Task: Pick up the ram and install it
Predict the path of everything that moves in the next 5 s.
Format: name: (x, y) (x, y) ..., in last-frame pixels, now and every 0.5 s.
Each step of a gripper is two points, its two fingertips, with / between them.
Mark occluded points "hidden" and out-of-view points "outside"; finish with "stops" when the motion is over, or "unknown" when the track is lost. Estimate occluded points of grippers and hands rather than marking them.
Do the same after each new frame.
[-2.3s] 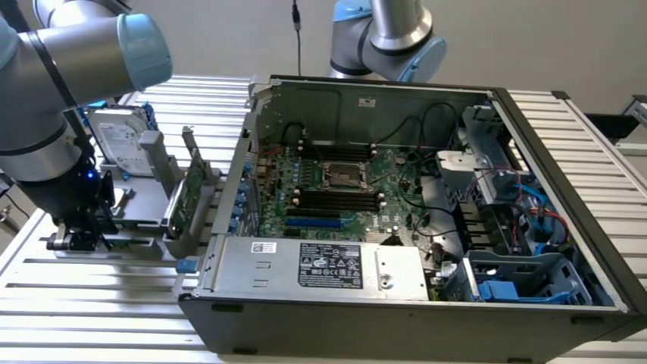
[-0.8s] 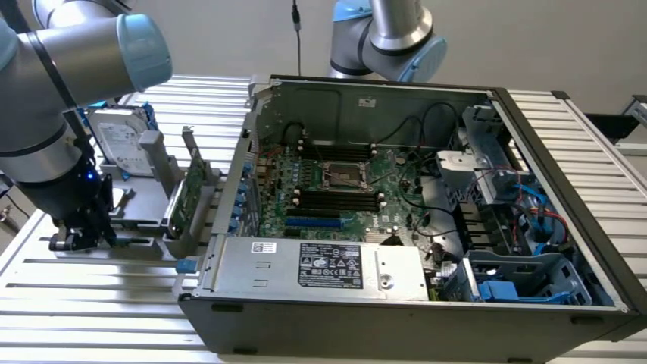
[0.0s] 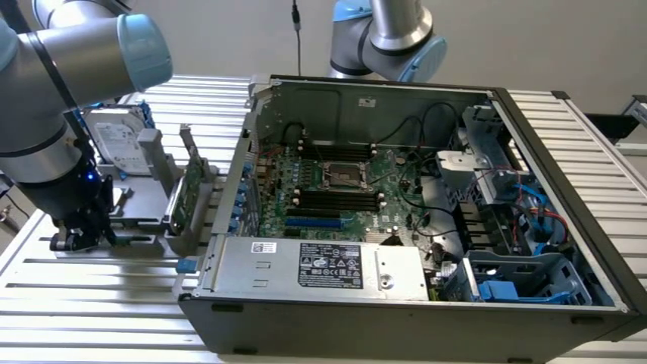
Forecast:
green RAM stick: (107, 240) (107, 240) (107, 240) (106, 239) (104, 238) (102, 234) (99, 230) (95, 224) (91, 216) (89, 207) (91, 196)
gripper: (107, 243)/(106, 246) (107, 243)/(106, 245) (107, 243)/(106, 245) (107, 242)/(106, 244) (106, 241)/(105, 243) (105, 238)/(103, 241) (102, 234)/(101, 236) (97, 227)/(96, 229) (91, 218)/(89, 220) (86, 209)/(84, 211) (89, 199)/(87, 201)

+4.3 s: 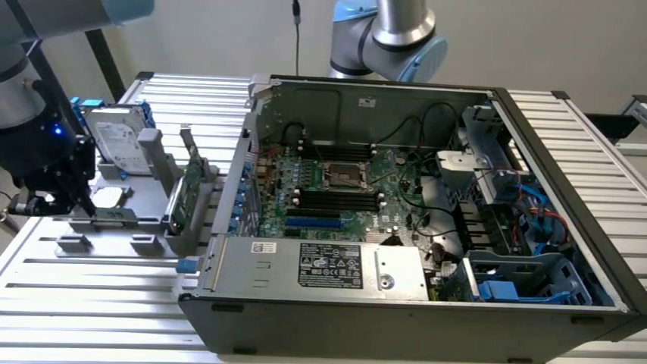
green RAM stick: (88, 211) (90, 201) (96, 190) (106, 179) (117, 168) (127, 157) (139, 148) (158, 146) (179, 145) (201, 145) (220, 145)
gripper: (87, 213)/(86, 215) (86, 203)/(85, 205) (95, 193)/(93, 195) (105, 182)/(103, 184) (116, 169)/(115, 171) (128, 156)/(127, 158) (144, 146)/(143, 148) (164, 144)/(163, 146) (185, 142)/(184, 144) (205, 142)/(204, 145) (224, 143)/(223, 145)

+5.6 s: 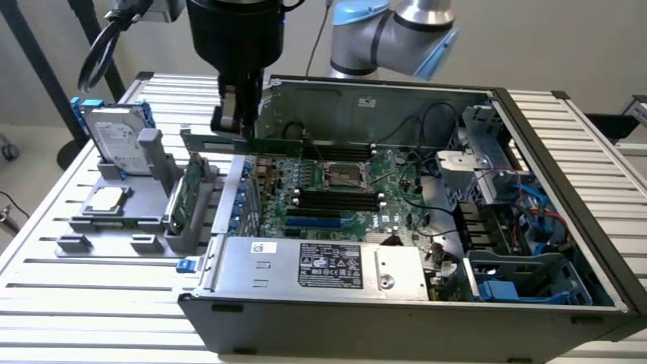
green RAM stick: (243, 146) (263, 147) (283, 150) (300, 148) (313, 145) (324, 141) (331, 137) (337, 133) (340, 130) stops
gripper: (248, 144)/(247, 146) (267, 145)/(267, 148) (286, 148)/(286, 150) (304, 148)/(304, 150) (315, 144)/(315, 146) (326, 141)/(326, 143) (335, 138)/(335, 140) (340, 134)/(340, 136) stops

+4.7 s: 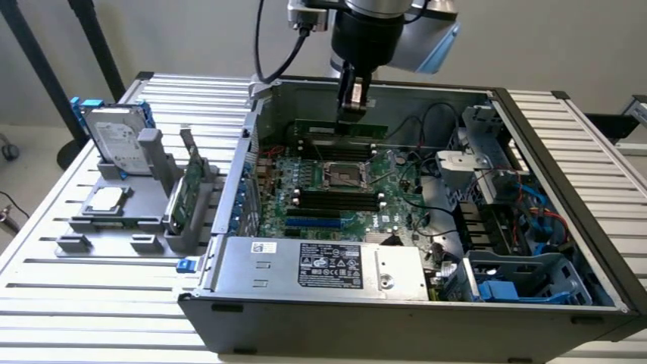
green RAM stick: (341, 129) (342, 130) (343, 131) (344, 132) (345, 133) (345, 133) (345, 134) (345, 137) (345, 141) (345, 146) (344, 152)
gripper: (342, 130)/(342, 132) (343, 132)/(343, 133) (344, 133)/(344, 134) (345, 135)/(345, 136) (345, 135)/(345, 136) (345, 135)/(345, 136) (345, 135)/(345, 136) (345, 139)/(345, 140) (345, 143)/(345, 145) (345, 147)/(345, 149) (344, 153)/(344, 155)

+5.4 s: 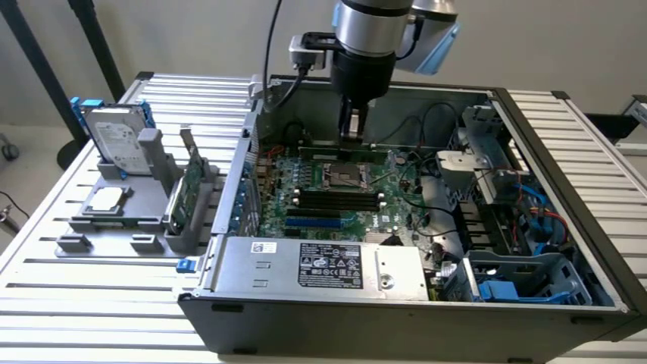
green RAM stick: (343, 157) (342, 162) (342, 167) (342, 172) (341, 177) (340, 182) (340, 187) (340, 189) stops
gripper: (344, 158)/(344, 159) (344, 164)/(344, 166) (343, 170)/(343, 171) (343, 175)/(343, 177) (342, 179)/(342, 181) (342, 184)/(341, 185) (341, 188)/(341, 190) (341, 191)/(341, 193) stops

